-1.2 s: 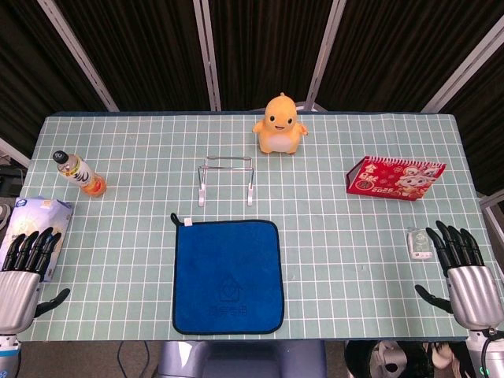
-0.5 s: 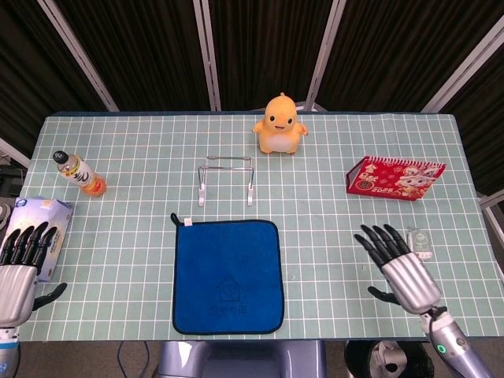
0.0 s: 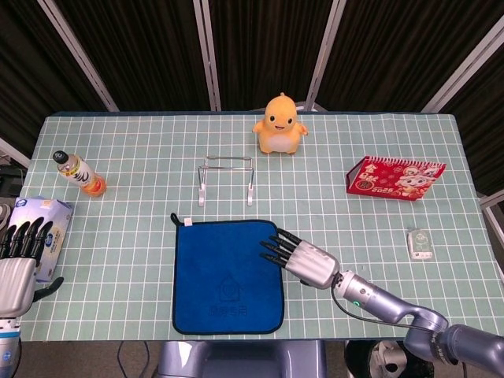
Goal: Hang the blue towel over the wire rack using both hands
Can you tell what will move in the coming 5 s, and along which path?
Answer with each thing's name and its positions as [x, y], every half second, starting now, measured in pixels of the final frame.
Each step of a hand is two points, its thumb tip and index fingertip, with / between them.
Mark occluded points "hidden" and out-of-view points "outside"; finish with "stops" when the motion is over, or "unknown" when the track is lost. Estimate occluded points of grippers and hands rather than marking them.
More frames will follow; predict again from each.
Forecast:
left robot hand: [62, 279]/[52, 223] [62, 277]/[52, 221] [64, 277]/[54, 221] [65, 277]/[56, 222] [73, 275]/[70, 223] [109, 264]/[123, 229] [156, 272]/[172, 251] [170, 275]/[186, 255] [177, 275]/[192, 257] [183, 272]/[195, 259] [188, 263]/[197, 253]
right robot hand: [287, 276]/[261, 254] [273, 274]/[246, 258] [265, 272]/[239, 259] [260, 272]/[242, 262] [256, 273]/[246, 267] [255, 274]/[246, 269] [254, 275]/[243, 269] [254, 275]/[244, 269] [254, 275]/[244, 270] [253, 277]/[243, 272] [253, 272]/[244, 266]

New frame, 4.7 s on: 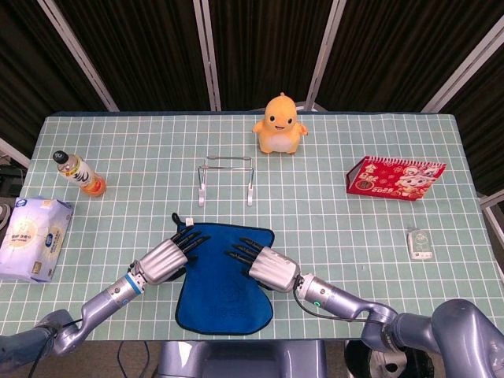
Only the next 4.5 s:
blue towel: [224, 279] [227, 271] [229, 241] [227, 194] [229, 166] [232, 165] [235, 172] [234, 176] [230, 180] [230, 180]
left robot hand: [186, 269]/[196, 259] [190, 259]/[198, 250] [191, 228]/[197, 217] [189, 178]/[195, 165] [188, 148]/[194, 134] [185, 150]/[190, 135] [184, 161]/[188, 147] [184, 168]/[189, 148] [174, 174]/[183, 128] [150, 176]/[154, 124]
right robot hand: [252, 278]/[243, 272] [254, 268]/[244, 261] [255, 229]/[244, 218] [261, 174]/[249, 160] [269, 145]/[260, 131] [276, 147]/[269, 134] [281, 159]/[274, 146] [282, 167]/[273, 147] [284, 178]/[269, 131] [296, 180]/[281, 128]

